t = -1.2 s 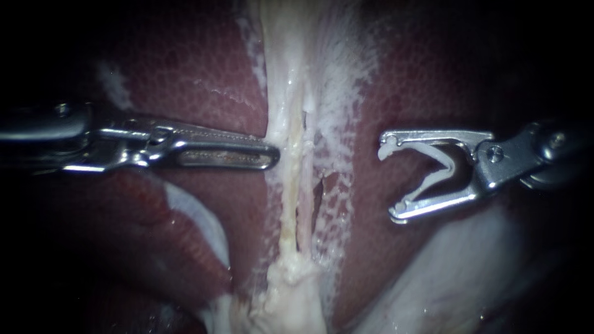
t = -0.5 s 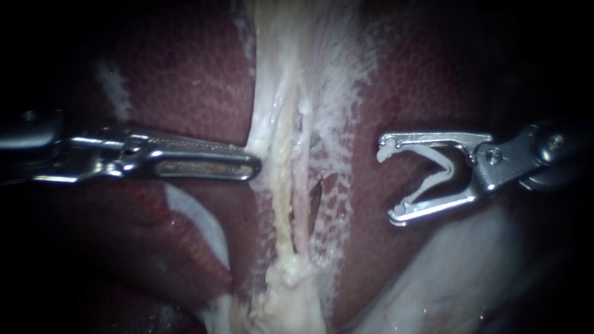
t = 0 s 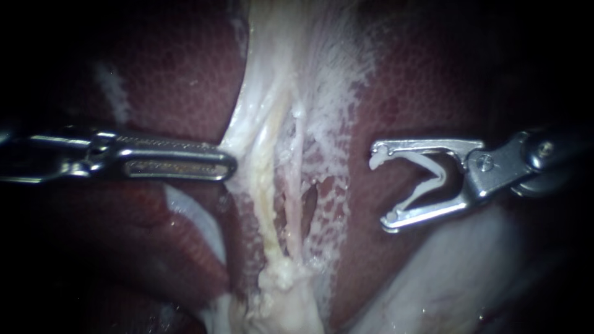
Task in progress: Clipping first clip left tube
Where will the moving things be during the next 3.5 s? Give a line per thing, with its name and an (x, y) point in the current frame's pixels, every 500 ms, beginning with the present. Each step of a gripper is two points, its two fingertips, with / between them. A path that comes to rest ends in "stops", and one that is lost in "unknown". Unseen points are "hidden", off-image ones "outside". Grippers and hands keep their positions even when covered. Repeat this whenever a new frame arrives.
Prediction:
white surgical clip: (409, 183) (368, 221) (329, 247) (312, 248) (300, 257) (277, 261) (263, 263) (268, 267)
right gripper: (372, 147)/(383, 229) (332, 185)/(343, 263) (297, 219)/(309, 289) (280, 222)/(291, 285) (275, 233)/(278, 296) (250, 240)/(258, 301) (234, 242)/(246, 299) (239, 271)/(243, 288)

